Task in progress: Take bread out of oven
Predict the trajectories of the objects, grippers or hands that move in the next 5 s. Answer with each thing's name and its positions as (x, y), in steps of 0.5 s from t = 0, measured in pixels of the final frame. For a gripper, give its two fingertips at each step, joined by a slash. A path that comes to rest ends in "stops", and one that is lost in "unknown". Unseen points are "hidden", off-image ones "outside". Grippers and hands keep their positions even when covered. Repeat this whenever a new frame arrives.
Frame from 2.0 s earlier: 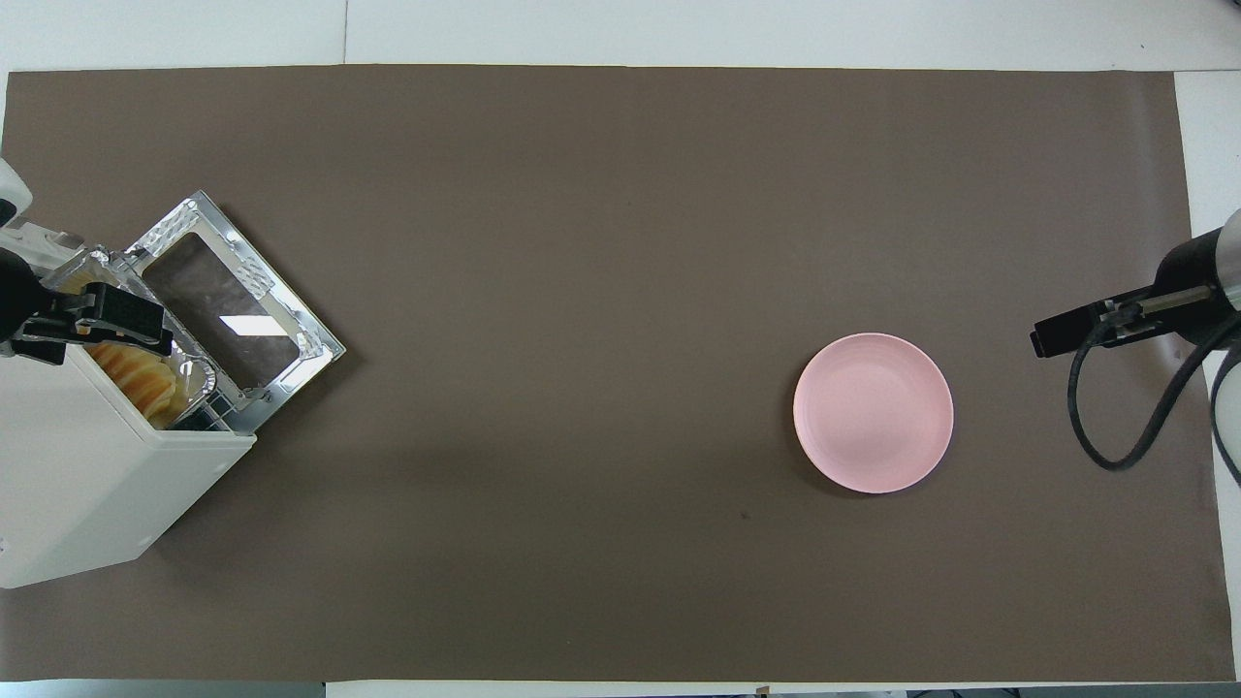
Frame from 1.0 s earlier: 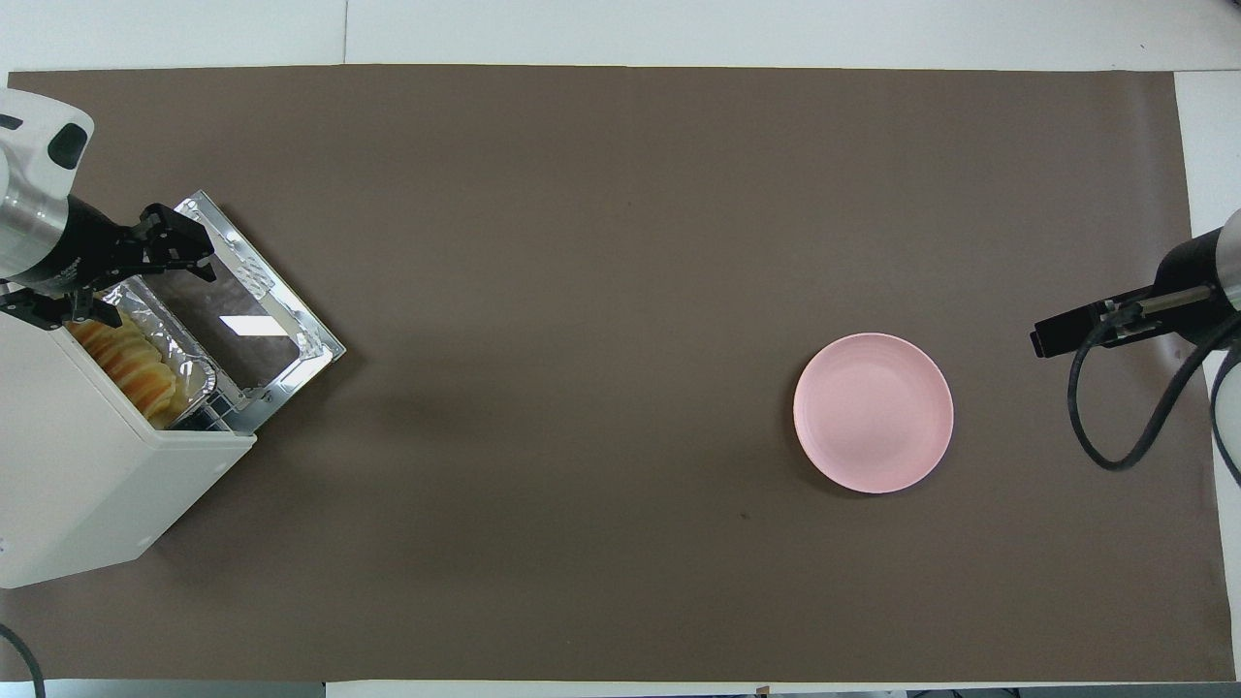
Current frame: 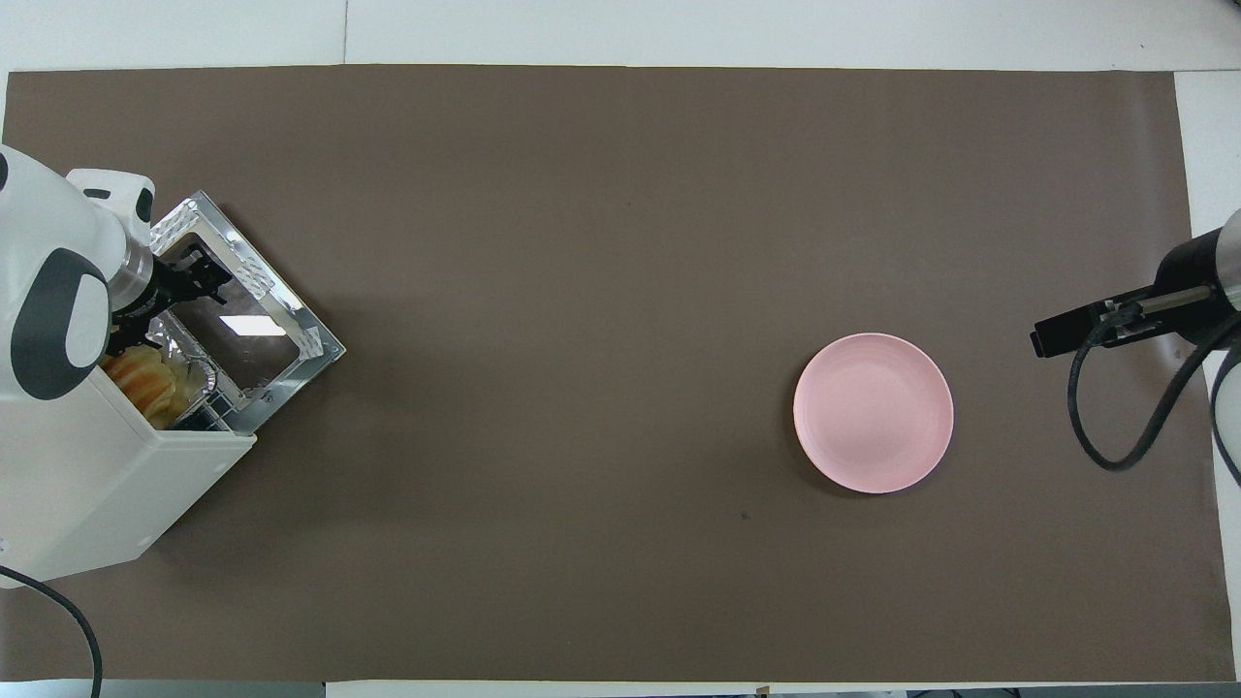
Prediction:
aluminium foil tray: (126, 341) (143, 337) (289, 296) (484, 315) (531, 339) stops
golden ridged bread: (128, 364) (142, 357) (225, 293) hidden hidden (529, 345) stops
robot's left gripper: (213, 294)/(151, 337) (186, 315)/(182, 318) (336, 244)/(334, 244) (557, 321)/(555, 322) (588, 338)/(564, 340) (516, 264)/(442, 287) (255, 289)/(167, 323) (240, 338)/(145, 367) (206, 354)/(105, 377) (175, 360)/(74, 378) (177, 361)/(76, 379)
robot's right gripper: (1140, 321)/(1041, 343) (1140, 321)/(1041, 343) (1140, 321)/(1041, 343) (1140, 321)/(1041, 343) (1149, 327)/(1050, 348) (1143, 329)/(1045, 351) (1003, 315)/(910, 337) (758, 306)/(676, 319) (639, 307)/(567, 316) (626, 303)/(558, 315) (616, 311)/(565, 321)

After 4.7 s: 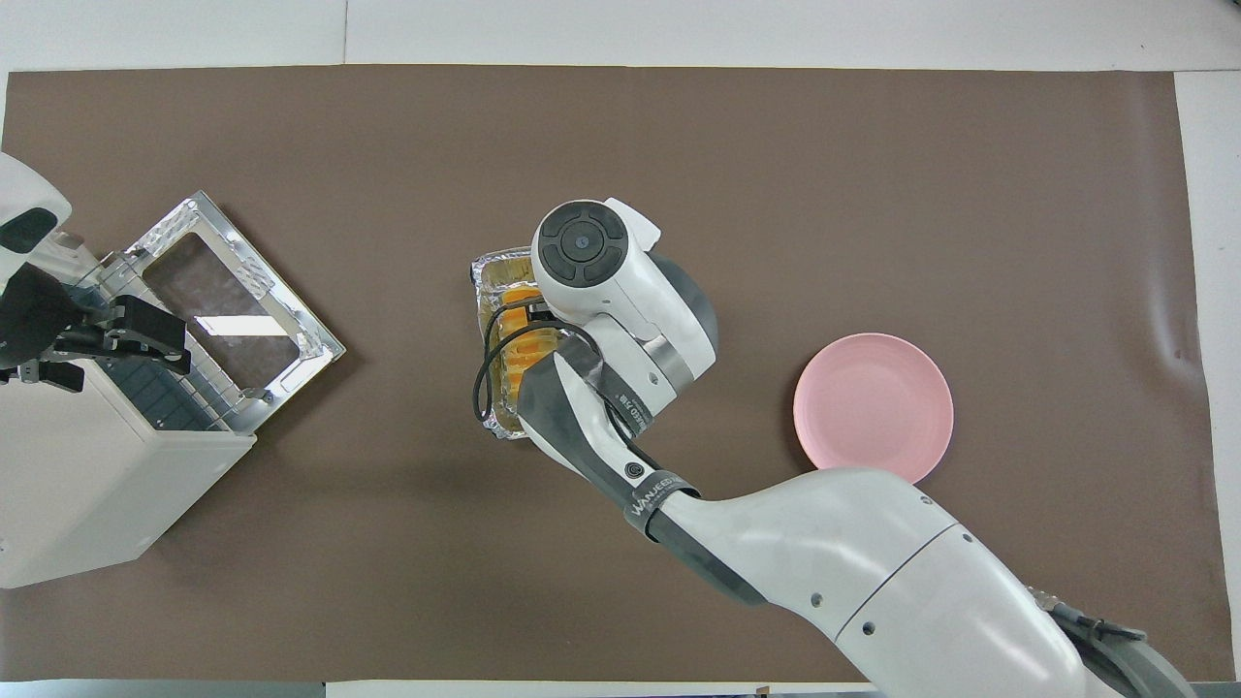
aluminium foil tray: (535, 341) (538, 341) (576, 306) (709, 235) (824, 208) (847, 216) stops
golden ridged bread: (529, 345) (532, 345) (570, 315) (700, 245) (810, 218) (829, 226) (828, 229) (828, 229) (828, 229) (841, 232) (863, 267)
robot's left gripper: (178, 360)/(77, 378) (181, 361)/(80, 378) (181, 352)/(79, 366) (175, 329)/(73, 338) stops
robot's right gripper: (623, 305)/(557, 317) (602, 315)/(575, 320) (608, 305)/(607, 305) (754, 219)/(753, 219) (875, 190)/(874, 190) (886, 197)/(875, 201) (889, 189)/(829, 212) (875, 196)/(813, 222) (859, 206)/(801, 230) (846, 223)/(826, 231) (877, 243)/(867, 247)

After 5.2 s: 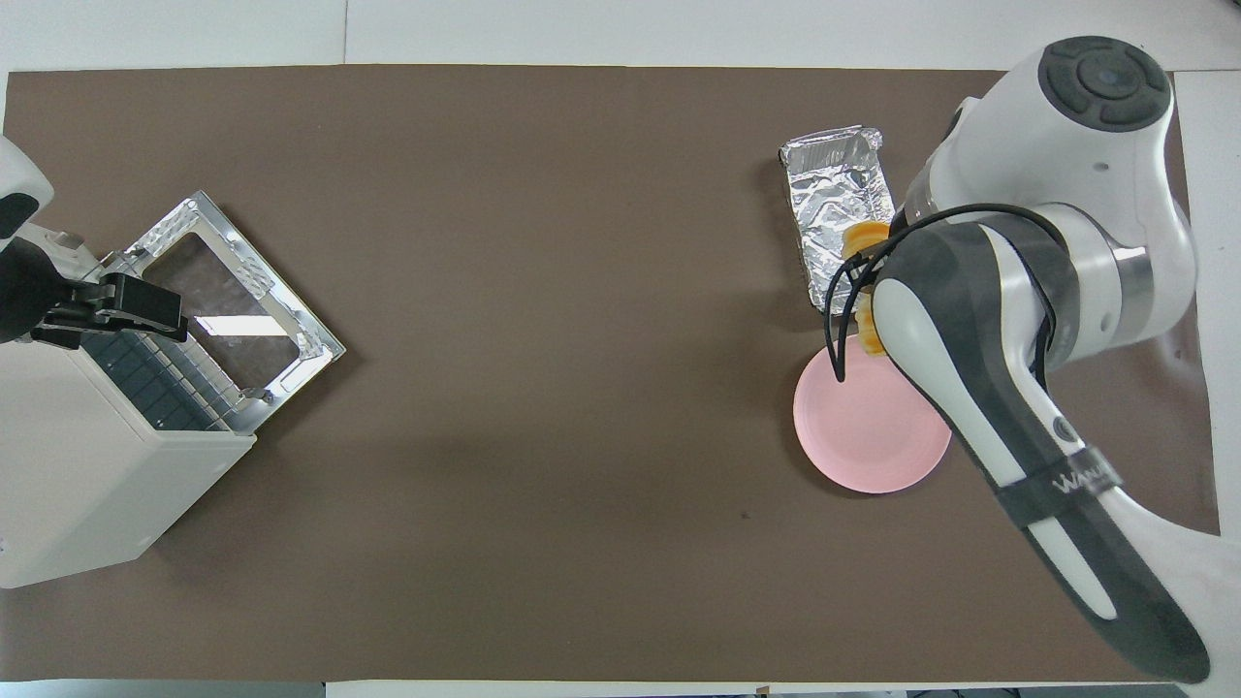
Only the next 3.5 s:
golden ridged bread: (873, 289) (892, 418) (873, 439) (859, 427) (851, 421) stops
robot's right gripper: (885, 288)/(874, 291) (896, 417)/(886, 420) (869, 429)/(860, 432) (880, 412)/(845, 423) (969, 356)/(892, 374) (1115, 339)/(1023, 356) (1191, 338)/(1089, 354) (1191, 333)/(1088, 351)

